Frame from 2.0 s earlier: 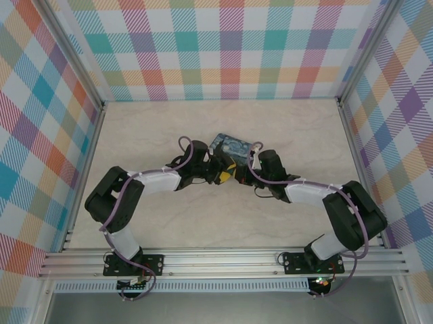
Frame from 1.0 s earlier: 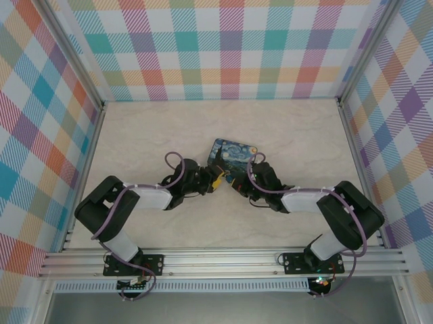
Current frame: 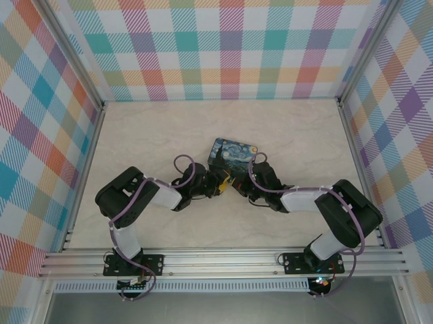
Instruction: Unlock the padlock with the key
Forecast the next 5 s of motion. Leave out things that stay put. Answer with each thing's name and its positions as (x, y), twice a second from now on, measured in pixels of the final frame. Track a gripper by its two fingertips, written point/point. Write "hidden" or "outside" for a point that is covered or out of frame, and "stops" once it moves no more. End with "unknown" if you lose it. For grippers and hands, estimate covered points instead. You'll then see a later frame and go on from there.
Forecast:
robot's right gripper: (232, 184)/(232, 184) (232, 184)/(232, 184) (232, 184)/(232, 184) (232, 183)/(233, 183) (237, 180)/(247, 185) (231, 185)/(247, 172) (238, 187)/(245, 173) (237, 185)/(240, 176) (234, 182)/(237, 176) (235, 178)/(235, 178) (234, 179)/(234, 178)

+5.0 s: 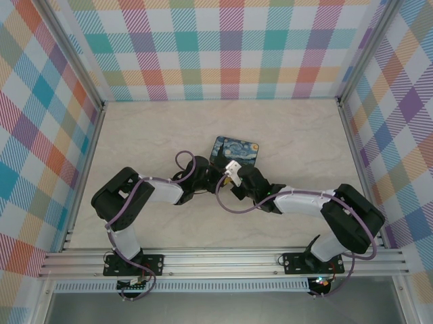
Starry Night tin box: (233, 158) (233, 159) (233, 161) (232, 161) (232, 161) (231, 161) (229, 160) (226, 160) stops
robot's left gripper: (230, 176)/(230, 175) (229, 177)/(229, 177) (225, 180)/(225, 180) (222, 183)/(226, 180) (195, 169)/(206, 161) (193, 149)/(204, 140) (210, 154)/(220, 146) (201, 165)/(211, 156) (185, 155)/(197, 146) (203, 140)/(214, 133) (214, 147)/(226, 139)
robot's right gripper: (234, 179)/(234, 179) (232, 180)/(242, 172) (244, 177)/(255, 176) (244, 170)/(258, 171) (241, 165)/(258, 169) (238, 163)/(255, 170) (235, 159)/(251, 164) (229, 153)/(245, 157) (247, 143)/(263, 149) (228, 178)/(238, 183) (229, 181)/(237, 185)

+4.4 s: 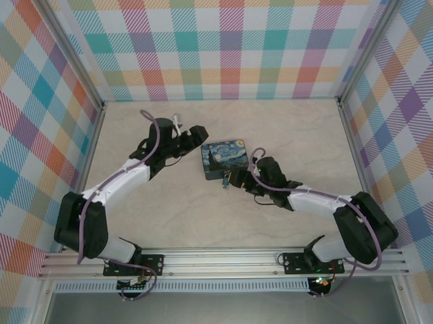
robot's left gripper: (196, 142)/(207, 134) (213, 145)/(225, 138) (215, 149)/(227, 142) (215, 149)/(227, 142) (215, 149)/(227, 142) (215, 149)/(226, 142) (215, 149)/(226, 142) (215, 149)/(226, 142) (214, 149)/(226, 142) (214, 149)/(226, 142) (214, 153)/(226, 146)
robot's right gripper: (231, 177)/(242, 182) (229, 180)/(237, 184) (226, 180)/(232, 184) (224, 180)/(229, 183) (224, 180)/(226, 181) (224, 180)/(228, 182) (222, 183)/(227, 185) (221, 181)/(227, 184) (219, 179)/(223, 180) (224, 180)/(225, 180) (230, 177)/(232, 177)

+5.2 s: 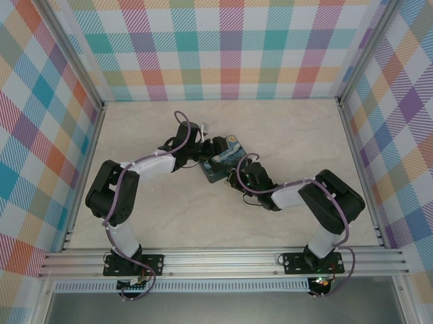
small blue padlock: (231, 176) (237, 174) (243, 173) (249, 171) (245, 197) (241, 209) stops
small metal key: (227, 182) (234, 181) (240, 180) (246, 179) (243, 204) (240, 215) stops
robot's left gripper: (215, 153)/(226, 147) (215, 153)/(227, 147) (214, 153)/(226, 147) (207, 150)/(222, 143) (181, 154)/(196, 147) (166, 167)/(182, 158) (165, 167)/(180, 157) (150, 163)/(169, 152) (130, 162)/(151, 150) (119, 178)/(143, 169) (120, 177)/(144, 169)
robot's right gripper: (232, 177)/(233, 177) (235, 171)/(236, 172) (242, 168)/(244, 168) (250, 175)/(251, 176) (247, 205)/(248, 205) (242, 211)/(243, 211) (242, 209)/(248, 211) (254, 183)/(266, 183) (282, 170)/(307, 170) (291, 174)/(314, 177) (287, 162)/(310, 163)

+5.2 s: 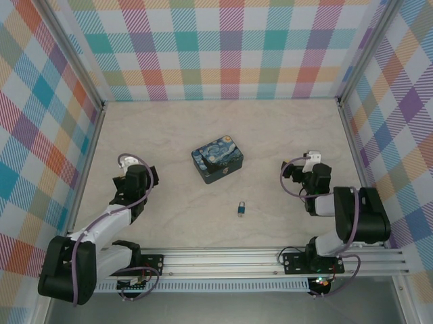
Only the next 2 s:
robot's left gripper: (123, 176)/(147, 169) (130, 169)/(154, 165) (139, 163)/(162, 162) (136, 163)/(159, 161) (134, 159)/(156, 156)

